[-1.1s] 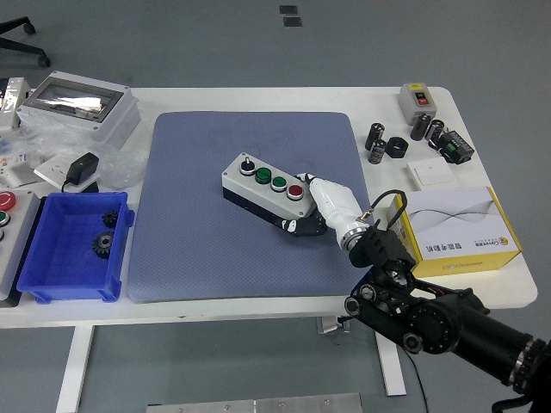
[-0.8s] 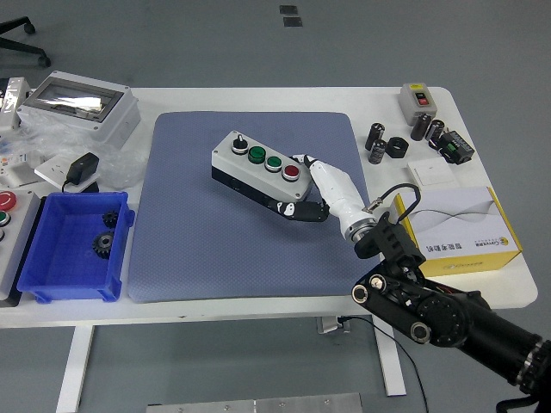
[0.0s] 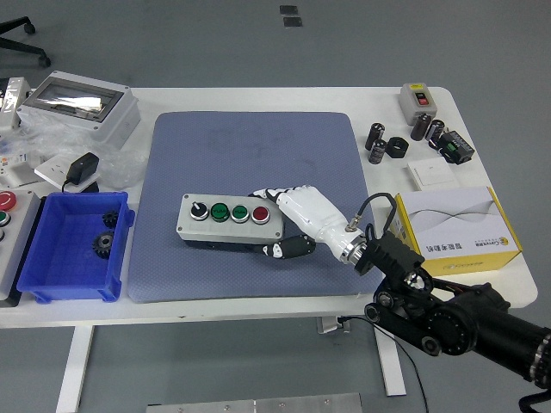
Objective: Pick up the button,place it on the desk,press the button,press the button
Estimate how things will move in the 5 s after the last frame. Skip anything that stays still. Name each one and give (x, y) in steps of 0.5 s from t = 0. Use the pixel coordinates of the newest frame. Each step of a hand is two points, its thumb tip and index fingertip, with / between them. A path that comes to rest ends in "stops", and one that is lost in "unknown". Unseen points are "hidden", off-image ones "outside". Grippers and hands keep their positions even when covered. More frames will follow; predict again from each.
grey control box with buttons: (230, 223) (238, 222) (238, 225) (242, 223) (246, 221) stops
white and black robot hand: (257, 250)/(250, 196) (264, 247)/(256, 195) (264, 250)/(256, 199) (269, 246)/(256, 191) (277, 237)/(261, 184) (295, 216)/(278, 164) (318, 191)/(305, 137) (306, 219)/(282, 196) (301, 221)/(280, 205) (303, 205)/(283, 186) (338, 168)/(325, 142)

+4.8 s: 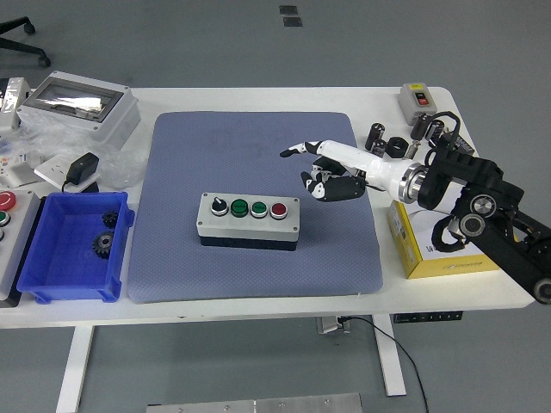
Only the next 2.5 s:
white and black robot hand: (303, 175)/(281, 155) (390, 157)/(391, 124) (453, 145)/(466, 106) (474, 143)/(482, 107) (475, 144)/(483, 108) (468, 145)/(477, 109)

